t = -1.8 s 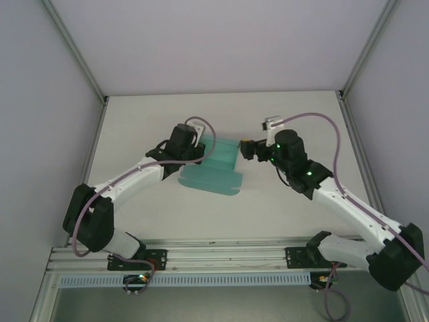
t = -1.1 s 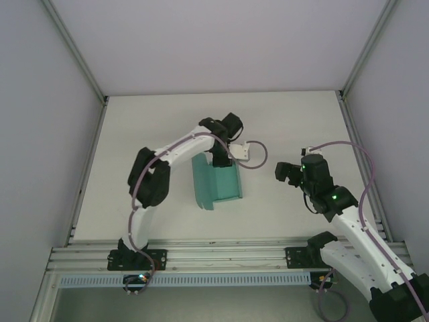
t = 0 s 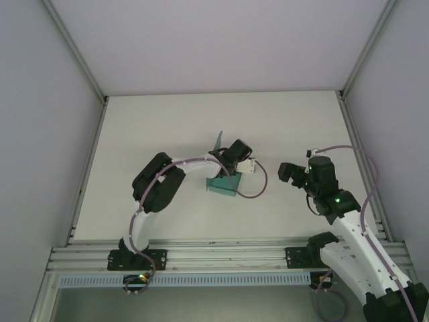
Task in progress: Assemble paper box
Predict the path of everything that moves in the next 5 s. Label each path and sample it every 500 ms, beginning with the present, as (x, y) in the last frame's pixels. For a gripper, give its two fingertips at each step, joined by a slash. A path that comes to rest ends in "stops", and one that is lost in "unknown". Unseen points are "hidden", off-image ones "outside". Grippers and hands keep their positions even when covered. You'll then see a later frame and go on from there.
teal paper box: (223, 175) (217, 188) (217, 190) (218, 189) (220, 189) (217, 183) (218, 171) (224, 167) stops
robot's left gripper: (235, 157)/(234, 162) (236, 153)/(232, 175) (240, 155)/(233, 178) (240, 164)/(233, 186) (198, 99)/(217, 122) (150, 158)/(173, 155) (156, 157)/(178, 153) (164, 151)/(186, 152) (188, 143)/(202, 157) (199, 148)/(204, 156) (205, 155)/(205, 155)
robot's right gripper: (284, 164)/(308, 169) (282, 167)/(305, 171) (278, 168)/(301, 172) (278, 169)/(300, 172) (254, 161)/(275, 156) (219, 171)/(228, 162) (232, 169)/(235, 168) (239, 176)/(250, 175) (243, 152)/(265, 142) (239, 157)/(250, 143) (247, 149)/(247, 149)

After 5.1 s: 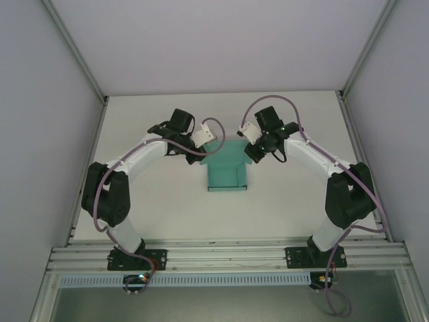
teal paper box: (227, 164) (233, 159) (234, 158) (235, 157) (235, 155) (225, 151) (218, 147) (217, 141) (225, 136) (235, 158) (235, 164)
robot's left gripper: (206, 153)/(206, 154) (210, 152)/(211, 153) (212, 152)/(212, 152) (213, 152)/(213, 152) (205, 140)/(219, 155) (162, 130)/(185, 135) (200, 132)/(215, 142) (196, 129)/(212, 136) (181, 133)/(202, 139) (140, 152)/(165, 150) (149, 152)/(174, 152)
robot's right gripper: (247, 149)/(247, 149) (248, 146)/(260, 140) (247, 161)/(259, 157) (246, 164)/(254, 162) (249, 161)/(249, 161) (245, 143)/(245, 142) (220, 150)/(221, 149) (218, 144)/(219, 144) (234, 138)/(235, 138) (253, 168)/(254, 168) (247, 174)/(259, 173)

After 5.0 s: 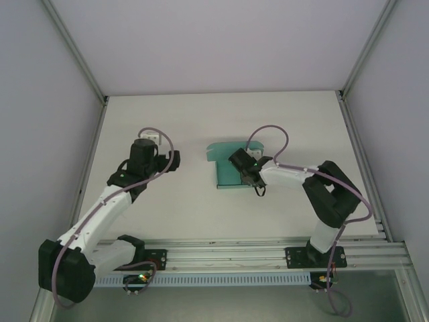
teal paper box: (235, 164) (235, 164) (235, 164) (235, 164) (234, 156) (231, 151) (229, 150) (229, 153) (225, 162) (222, 167) (219, 172)
robot's left gripper: (149, 152)/(174, 152) (183, 142)/(202, 152) (209, 147)/(214, 152) (213, 152)/(213, 152) (215, 144)/(215, 144) (217, 135)/(218, 135) (215, 137)/(215, 137) (215, 149)/(215, 149) (211, 156)/(224, 160) (197, 153)/(218, 159) (192, 156)/(209, 152)
robot's right gripper: (247, 174)/(259, 173) (246, 159)/(269, 150) (246, 153)/(257, 140) (254, 152)/(258, 147) (257, 147)/(257, 147) (251, 138)/(251, 138) (245, 140)/(245, 140) (247, 150)/(247, 150) (242, 157)/(242, 157) (239, 161)/(239, 161) (236, 168)/(238, 168)

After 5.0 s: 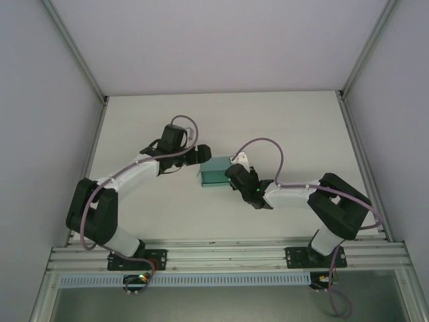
teal paper box: (219, 172) (218, 169) (217, 167) (217, 165) (216, 163) (217, 162) (230, 163) (236, 164) (236, 163) (233, 166) (228, 173)
robot's left gripper: (192, 156)/(209, 152) (198, 167)/(208, 165) (197, 167)/(203, 165) (198, 165)/(199, 164) (198, 164)/(199, 164) (196, 162)/(200, 160) (212, 150)/(228, 169) (217, 155)/(228, 177) (221, 160)/(226, 172) (219, 163)/(222, 173) (215, 173)/(216, 182)
robot's right gripper: (236, 168)/(238, 168) (234, 178)/(241, 175) (244, 186)/(267, 177) (235, 158)/(256, 158) (220, 156)/(232, 161) (219, 152)/(224, 154) (243, 147)/(247, 155) (240, 153)/(243, 163) (238, 153)/(243, 167) (260, 132)/(277, 138) (245, 157)/(255, 149)

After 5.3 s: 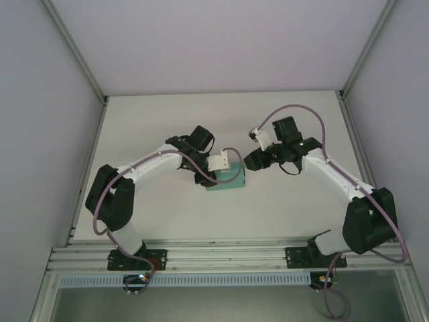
robot's left gripper: (215, 172)/(217, 181) (215, 172)/(217, 180) (217, 171)/(219, 179) (217, 168)/(220, 179) (211, 148)/(223, 170) (191, 159)/(200, 164) (196, 161)/(204, 164) (193, 162)/(203, 166) (196, 163)/(203, 166) (202, 163)/(202, 163) (202, 164)/(203, 164)
robot's right gripper: (243, 160)/(250, 155) (243, 162)/(243, 162) (244, 161)/(244, 161) (245, 163)/(245, 163) (243, 165)/(243, 165) (242, 163)/(242, 163) (243, 164)/(243, 164) (242, 164)/(242, 164) stops

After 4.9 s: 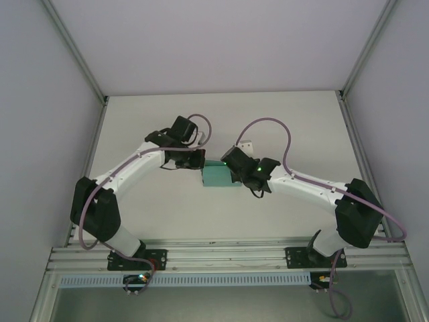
teal paper box: (222, 173) (223, 183) (225, 194) (225, 193) (224, 178) (229, 187) (228, 200) (225, 207) (223, 208) (224, 205) (226, 198)
robot's left gripper: (203, 164)/(203, 164) (203, 163)/(203, 163) (205, 184)/(205, 184) (205, 177)/(205, 177) (206, 161)/(206, 161) (209, 171)/(209, 171) (214, 180)/(214, 180) (207, 186)/(207, 186) (207, 186)/(207, 186) (205, 187)/(205, 187) (203, 186)/(207, 189)
robot's right gripper: (240, 165)/(240, 165) (239, 166)/(239, 166) (242, 179)/(242, 179) (241, 171)/(241, 171) (243, 161)/(243, 161) (244, 168)/(247, 168) (239, 173)/(257, 169) (232, 184)/(247, 176) (222, 199)/(231, 189) (218, 211)/(228, 195) (225, 205)/(232, 194)

